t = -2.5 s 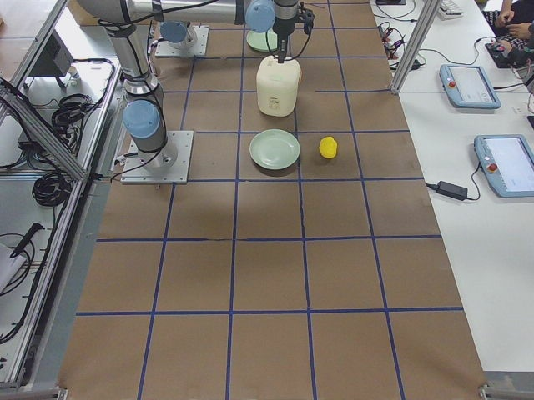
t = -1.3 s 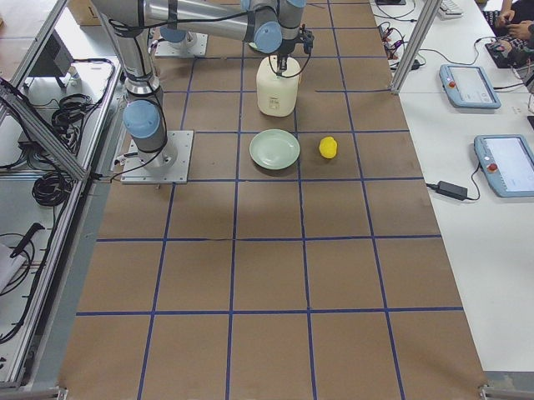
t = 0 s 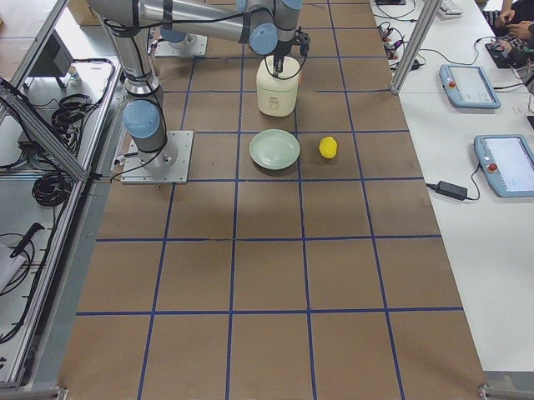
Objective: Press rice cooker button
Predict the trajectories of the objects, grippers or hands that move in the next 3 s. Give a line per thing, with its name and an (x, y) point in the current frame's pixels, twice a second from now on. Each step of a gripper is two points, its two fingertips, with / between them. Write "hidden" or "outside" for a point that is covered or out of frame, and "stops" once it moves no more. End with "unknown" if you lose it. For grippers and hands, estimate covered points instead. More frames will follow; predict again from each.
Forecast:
cream rice cooker: (278, 86) (278, 81) (278, 76) stops
robot gripper: (276, 74)/(279, 74) (283, 72)/(285, 72) (289, 70)/(292, 70) (294, 68)/(296, 68) (290, 67)/(292, 67) (286, 65)/(289, 65) (284, 64)/(286, 64)

